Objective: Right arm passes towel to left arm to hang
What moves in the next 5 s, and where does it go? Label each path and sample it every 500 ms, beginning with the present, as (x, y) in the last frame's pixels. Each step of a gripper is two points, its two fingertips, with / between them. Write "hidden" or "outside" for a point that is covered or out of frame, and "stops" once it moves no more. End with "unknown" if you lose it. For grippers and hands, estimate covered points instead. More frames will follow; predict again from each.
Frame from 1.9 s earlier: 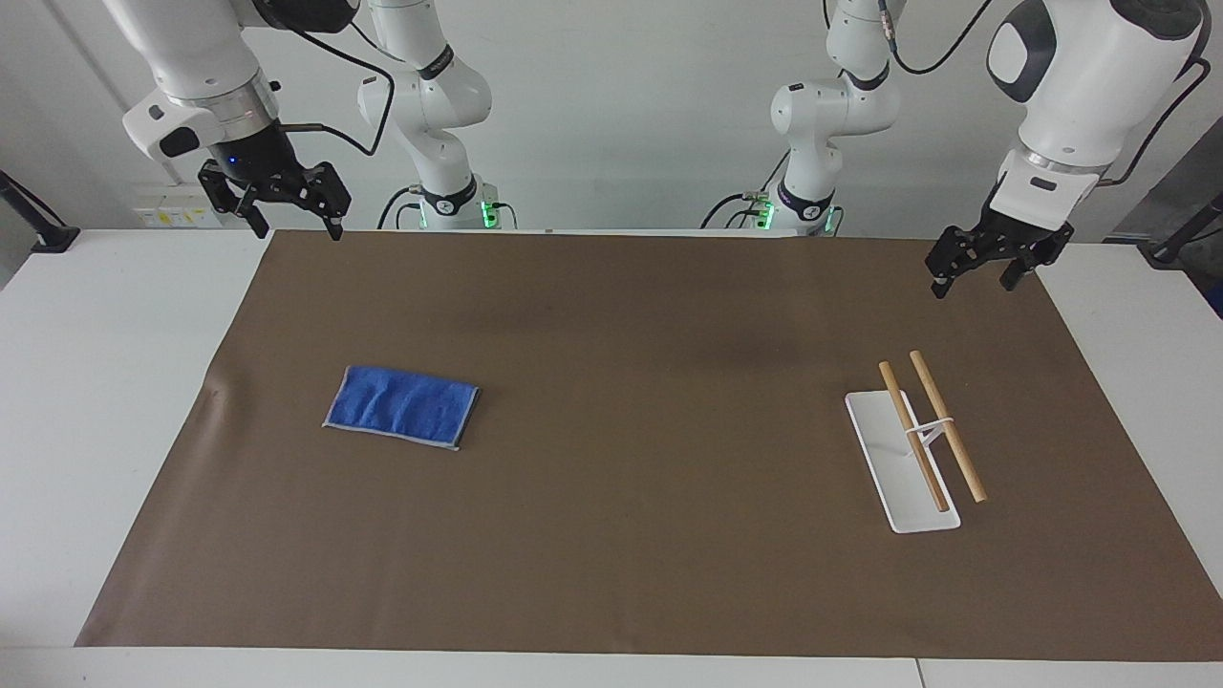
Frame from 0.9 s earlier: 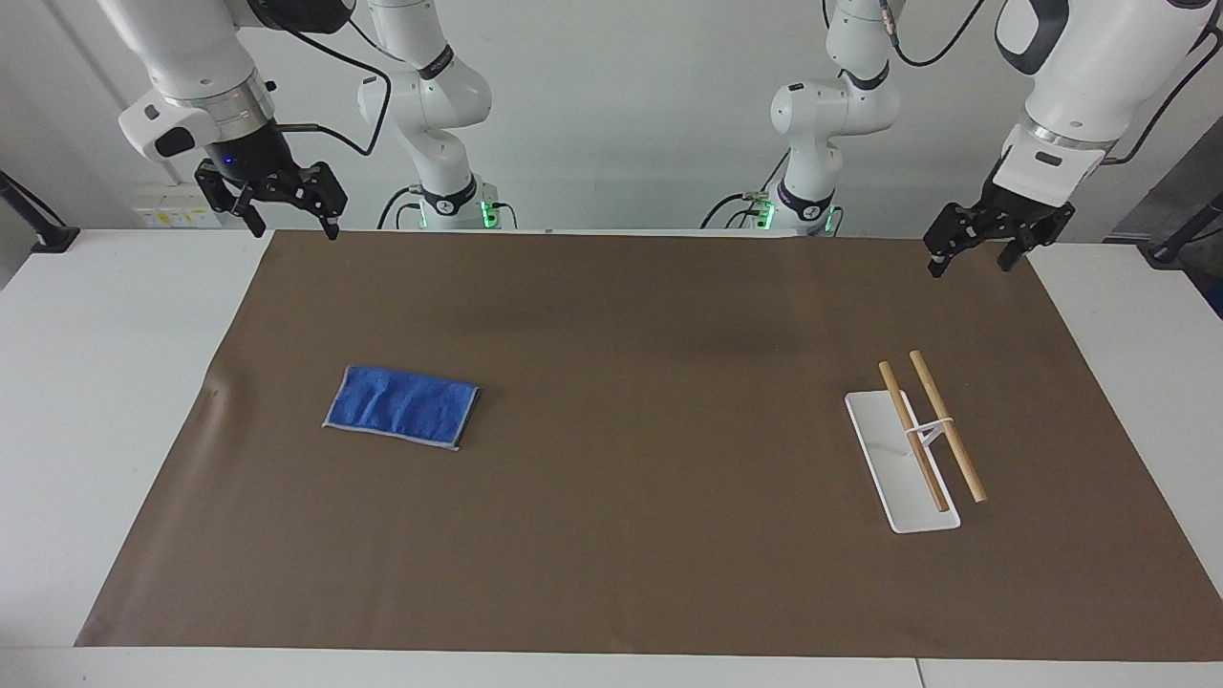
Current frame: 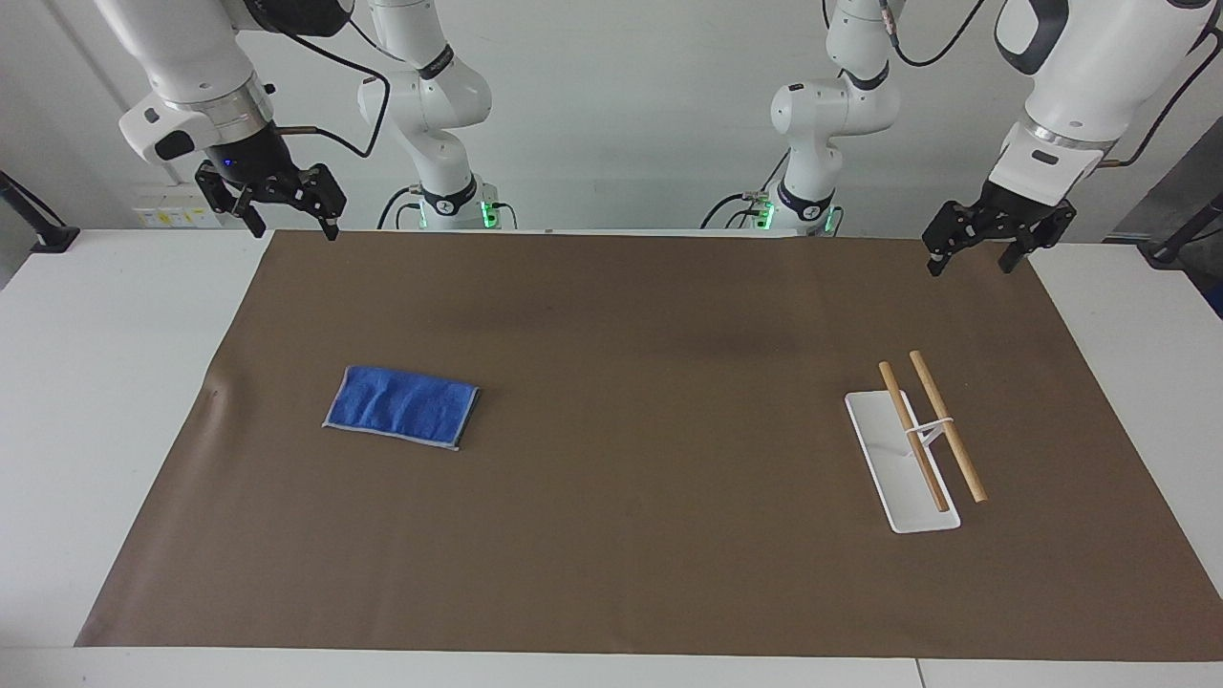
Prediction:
blue towel: (401, 405) (401, 405) (401, 405) (401, 405) (401, 405) (404, 407) (414, 411) (432, 402) (539, 375) (634, 353) (699, 345)
robot's left gripper: (938, 270)/(1004, 267) (939, 270)/(1005, 267) (939, 270)/(1005, 267) (939, 270)/(1005, 267) (939, 270)/(1005, 267) (938, 270)/(1004, 267) (938, 270)/(1004, 267) (937, 271)/(1003, 268) (939, 291)/(989, 272) (917, 338)/(926, 307) (852, 349)/(842, 315)
robot's right gripper: (263, 232)/(331, 235) (283, 267)/(348, 269) (327, 340)/(385, 339) (351, 393)/(403, 391) (358, 400)/(408, 397) (364, 404)/(400, 401) (387, 405)/(389, 405) (417, 384)/(419, 384) (527, 356)/(529, 356) (607, 331)/(608, 332) (690, 331)/(690, 331)

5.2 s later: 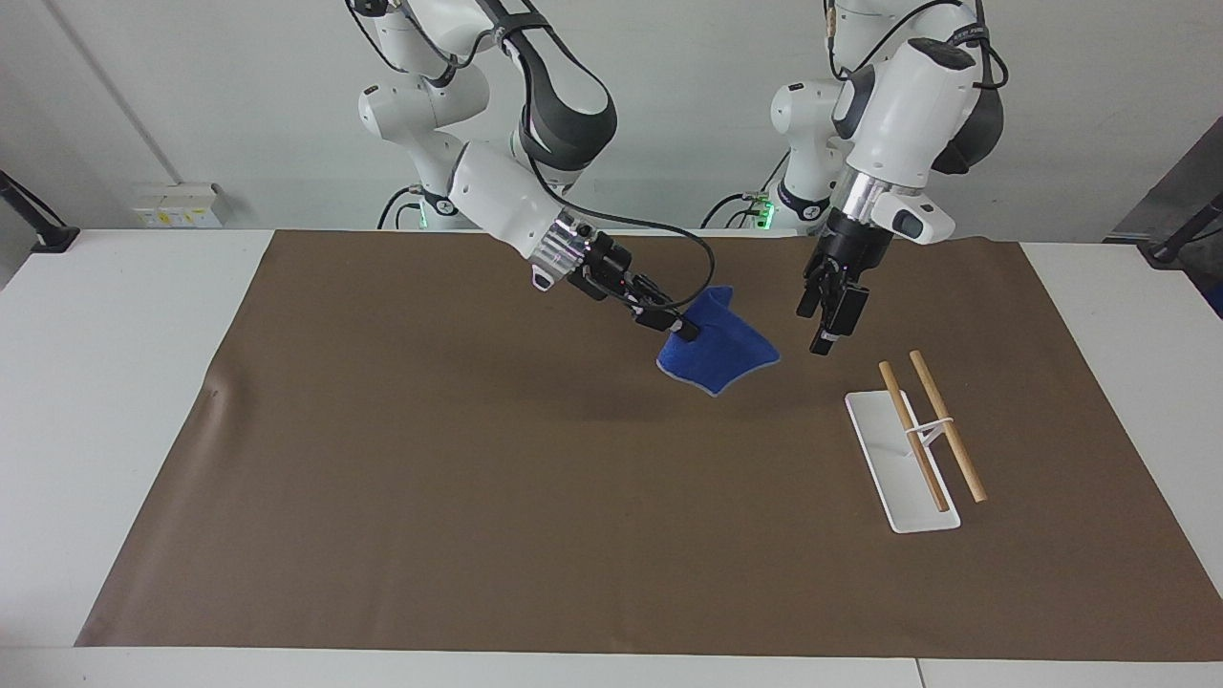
blue towel: (717, 346) (723, 343) (726, 345) (736, 359) (782, 392) (860, 421) (924, 432) (955, 436) (946, 439) (944, 440) (928, 444)
robot's left gripper: (822, 351)/(808, 317) (785, 396)/(770, 361) (777, 397)/(770, 380) (783, 393)/(783, 392) (831, 405)/(831, 404) (901, 418)/(901, 417) (991, 421)/(990, 420) (1043, 421)/(1043, 420) (1038, 435)/(1038, 434) (1041, 442)/(1039, 435) (1056, 446)/(1051, 417)
robot's right gripper: (694, 334)/(695, 335) (706, 329)/(706, 330) (705, 329)/(705, 330) (704, 331)/(704, 332) (669, 347)/(682, 353) (532, 400)/(577, 399) (423, 391)/(483, 394) (381, 318)/(443, 324) (312, 270)/(377, 278) (265, 253)/(330, 260) (246, 243)/(311, 250)

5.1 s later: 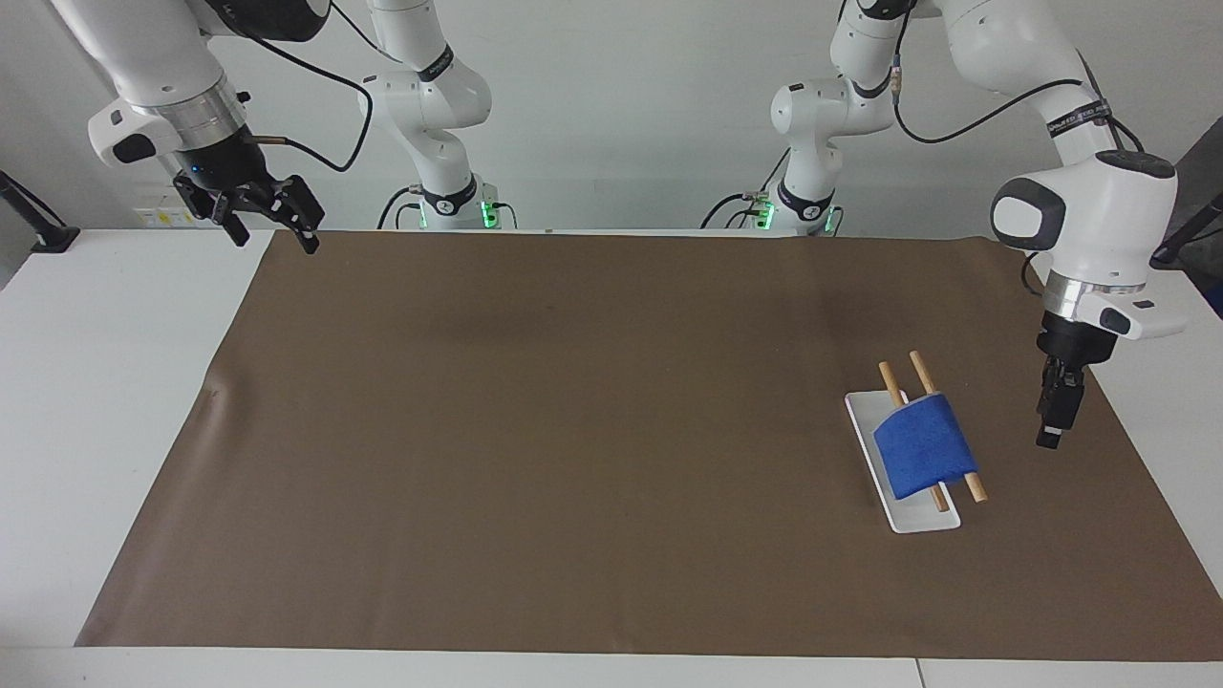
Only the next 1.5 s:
robot's left gripper: (1051, 444)/(1050, 415) (1005, 383)/(1041, 357) (985, 305)/(1039, 290) unknown

